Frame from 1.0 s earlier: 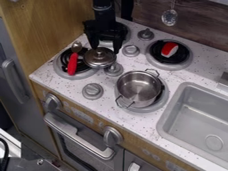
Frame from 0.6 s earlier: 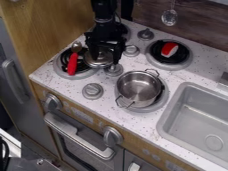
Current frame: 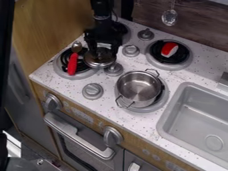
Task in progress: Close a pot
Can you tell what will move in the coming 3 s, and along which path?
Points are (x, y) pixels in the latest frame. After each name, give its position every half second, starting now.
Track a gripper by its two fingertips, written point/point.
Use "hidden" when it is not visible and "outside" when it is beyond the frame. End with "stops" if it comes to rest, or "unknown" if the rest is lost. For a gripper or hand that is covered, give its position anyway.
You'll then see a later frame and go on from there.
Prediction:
silver metal pot lid: (100, 57) (100, 57) (100, 58) (103, 60) (111, 64) (120, 69) (128, 73)
black robot gripper: (94, 55)/(114, 57) (91, 50)/(110, 53) (94, 53)/(107, 55) (98, 59)/(105, 60) (107, 63)/(114, 65) (116, 67)/(123, 69) (124, 72)/(131, 74)

